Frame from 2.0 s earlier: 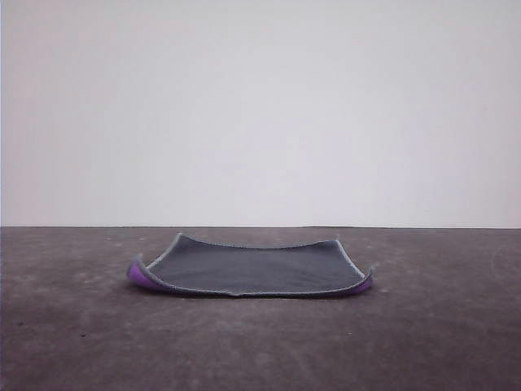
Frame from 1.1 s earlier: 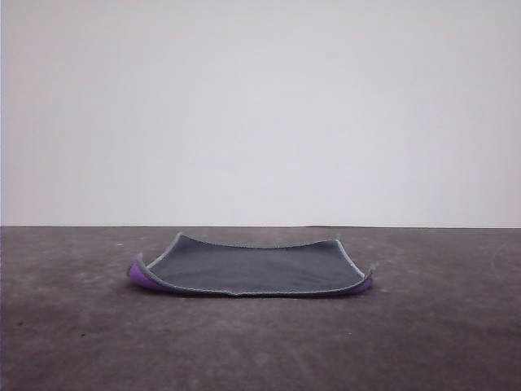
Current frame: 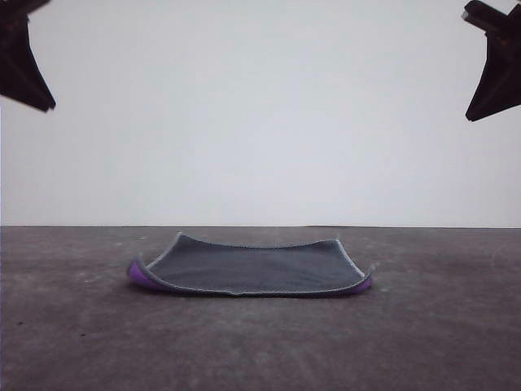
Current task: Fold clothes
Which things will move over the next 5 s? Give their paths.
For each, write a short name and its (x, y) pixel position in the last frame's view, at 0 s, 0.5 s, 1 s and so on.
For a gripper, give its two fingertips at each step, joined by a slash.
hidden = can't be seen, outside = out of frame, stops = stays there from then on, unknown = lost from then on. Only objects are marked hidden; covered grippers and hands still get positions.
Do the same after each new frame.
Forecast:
purple and grey cloth: (251, 269) (251, 269) (251, 269) (251, 269) (251, 269) (251, 269) (251, 268) (251, 266) (252, 264) (250, 257) (251, 256)
robot's left gripper: (45, 99)/(46, 99) (39, 133)/(70, 117) (76, 147)/(104, 129) (135, 196)/(158, 180) (166, 237)/(188, 222) (176, 241)/(197, 227) (188, 239)/(202, 229) (196, 234)/(196, 234) (195, 244)/(195, 244) (191, 225)/(191, 224) (173, 219)/(173, 219)
robot's right gripper: (468, 110)/(468, 110) (450, 110)/(484, 125) (413, 150)/(444, 165) (345, 179)/(369, 194) (332, 222)/(356, 237) (317, 231)/(341, 246) (304, 235)/(326, 251) (312, 239)/(313, 239) (317, 229)/(318, 229) (322, 231)/(322, 232) (330, 226)/(331, 226)

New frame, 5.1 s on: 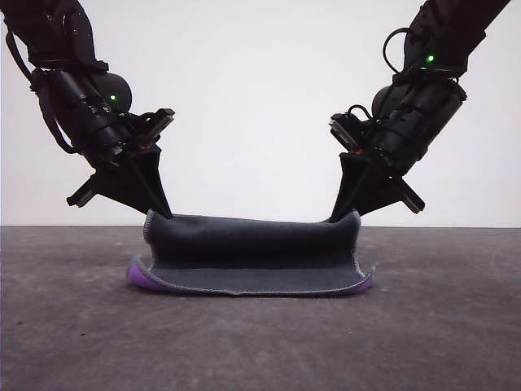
purple and grey cloth: (251, 256) (250, 261) (248, 263) (248, 274) stops
robot's left gripper: (170, 221)/(170, 221) (166, 226)/(167, 226) (161, 228)/(161, 228) (149, 238)/(171, 218) (137, 233)/(164, 210) (132, 180)/(158, 157) (111, 146)/(136, 124) stops
robot's right gripper: (332, 224)/(333, 225) (341, 234)/(341, 234) (341, 232)/(348, 238) (324, 215)/(354, 244) (340, 214)/(368, 236) (361, 126)/(388, 147) outside/(459, 4) outside (414, 141)/(454, 164) (375, 211)/(412, 240) (350, 243)/(385, 275)

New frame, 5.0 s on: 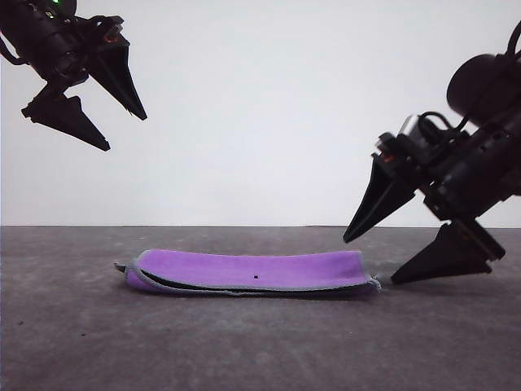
purple and grey cloth: (248, 274) (246, 273) (242, 272) (222, 263) (203, 256) (188, 254) (188, 258) (191, 261) stops
robot's left gripper: (114, 144)/(139, 123) (114, 144)/(139, 123) (114, 144)/(139, 123) (114, 144)/(139, 123) (114, 144)/(139, 123) (105, 145)/(130, 124) (104, 145)/(130, 124) (103, 145)/(129, 124) (94, 137)/(121, 115) (52, 98)/(83, 79) (59, 82)/(60, 82)
robot's right gripper: (350, 243)/(385, 275) (322, 252)/(351, 280) (331, 268)/(332, 269) (266, 219)/(267, 220) (208, 218)/(209, 219) (157, 223)/(158, 224) (150, 206)/(175, 232) (165, 194)/(193, 227) (230, 148)/(260, 173) (380, 105)/(415, 104) (476, 110)/(476, 110)

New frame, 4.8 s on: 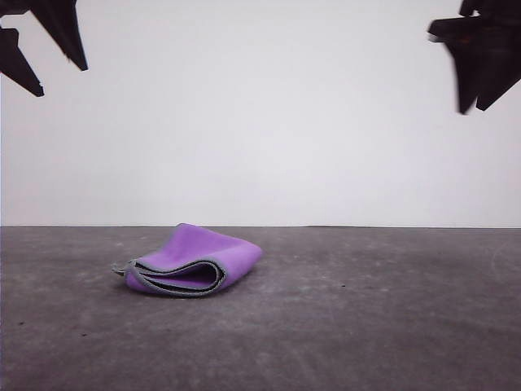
robot's left gripper: (55, 85)/(66, 78) (53, 87)/(53, 86) (24, 97)/(25, 96) outside outside outside outside outside stops
robot's right gripper: (468, 108)/(468, 108) (483, 88)/(483, 88) outside outside outside outside outside outside outside outside outside

